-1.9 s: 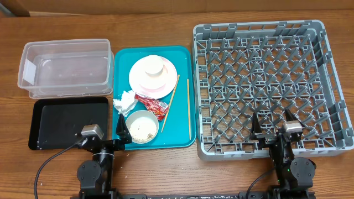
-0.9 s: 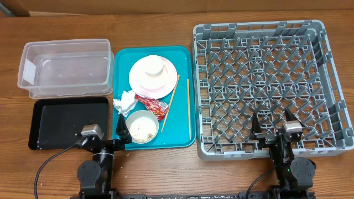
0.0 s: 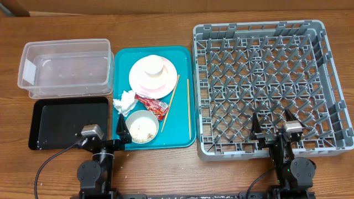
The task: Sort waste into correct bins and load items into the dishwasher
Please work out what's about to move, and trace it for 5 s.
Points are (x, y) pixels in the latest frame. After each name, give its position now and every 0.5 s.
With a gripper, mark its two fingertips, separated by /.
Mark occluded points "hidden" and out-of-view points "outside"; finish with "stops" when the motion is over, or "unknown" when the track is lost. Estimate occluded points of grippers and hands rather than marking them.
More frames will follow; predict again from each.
robot's left gripper: (94, 119)/(121, 115) (96, 117)/(124, 115) (93, 118)/(124, 115) (98, 102)/(126, 97) (111, 105)/(135, 104) (115, 103)/(133, 104) (118, 104)/(133, 105) (126, 102)/(126, 102) (108, 60)/(109, 60) (72, 56)/(72, 56) (58, 68)/(84, 63)

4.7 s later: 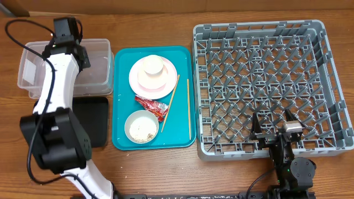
red snack wrapper: (153, 106) (153, 106) (153, 106) (153, 106) (153, 106) (153, 106) (148, 100) (137, 83) (93, 75) stops
robot's left gripper: (69, 64)/(72, 64) (70, 66)/(90, 61) (125, 94)/(135, 91) (140, 106)/(150, 103) (138, 106)/(147, 103) (140, 106)/(143, 104) (140, 105)/(140, 105) (118, 73)/(118, 73) (78, 70)/(78, 70) (74, 76)/(86, 67) (106, 92)/(117, 86)

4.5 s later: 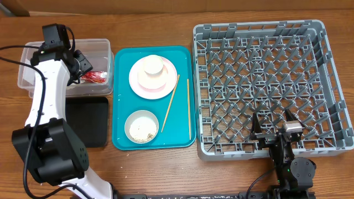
grey bowl: (142, 127) (140, 127) (138, 127) (137, 127) (136, 127) (136, 127) (136, 127) (129, 111) (91, 108) (76, 106) (69, 104)
white rice: (143, 130) (141, 130) (139, 130) (138, 130) (137, 130) (137, 130) (137, 130) (130, 114) (91, 110) (78, 116) (74, 124)
robot's left gripper: (74, 76)/(86, 67) (106, 92)/(117, 86) (156, 125)/(166, 125) (154, 130)/(163, 131) (156, 122)/(165, 123) (150, 128)/(158, 128) (152, 130)/(152, 130) (151, 109)/(151, 109) (100, 96)/(100, 96) (74, 100)/(74, 100) (63, 104)/(63, 104)

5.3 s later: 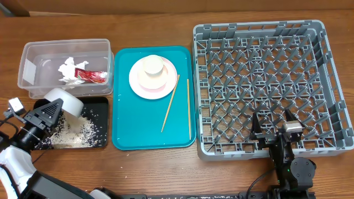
grey bowl: (64, 102) (63, 100) (62, 99) (85, 99) (120, 106) (137, 115) (142, 121) stops
robot's left gripper: (61, 100)/(61, 100) (55, 99)/(55, 99) (55, 99)/(55, 99) (82, 95)/(82, 95) (129, 97)/(129, 97) (157, 119)/(157, 119) (151, 123)/(162, 123) (151, 116)/(163, 116) (146, 83)/(173, 83) (111, 65)/(139, 55) (54, 79)/(75, 57)
robot's right gripper: (254, 113)/(285, 109) (254, 113)/(285, 109) (254, 113)/(285, 109) (254, 113)/(285, 109) (254, 113)/(285, 109) (254, 113)/(285, 109) (254, 113)/(285, 109) (259, 112)/(290, 110) (250, 114)/(279, 107) (257, 97)/(286, 91) (220, 47)/(232, 37)

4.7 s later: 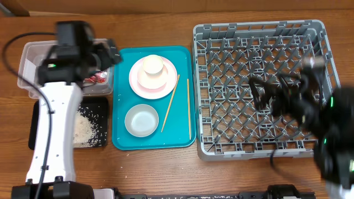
white cup: (153, 66) hidden hidden hidden hidden hidden hidden hidden (200, 33) (201, 41) (202, 48)
robot's left gripper: (87, 65)/(112, 50) (50, 81)/(70, 59) stops
robot's right gripper: (247, 75)/(273, 69) (183, 57)/(192, 51) (144, 80)/(161, 71) (138, 61)/(145, 56) (139, 75)/(148, 69) (150, 78)/(153, 75) (151, 76)/(152, 76) (192, 20)/(192, 20) (202, 38)/(202, 38) (198, 49)/(198, 49) (208, 51)/(208, 51)

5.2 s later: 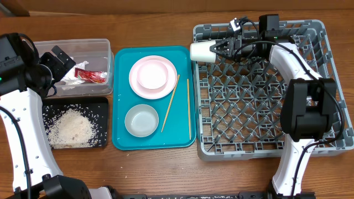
white cup: (203, 51) (211, 54) (219, 56) (223, 58) (223, 58) stops
robot's right gripper: (211, 51)/(211, 51) (220, 50)/(221, 51) (231, 50)/(233, 52) (248, 50)/(251, 55) (243, 32)/(249, 37) (205, 47)/(215, 47) (211, 47)/(222, 47) (212, 49)/(221, 49) (231, 56)/(239, 56) (217, 44)/(226, 43) (154, 90)/(161, 86)

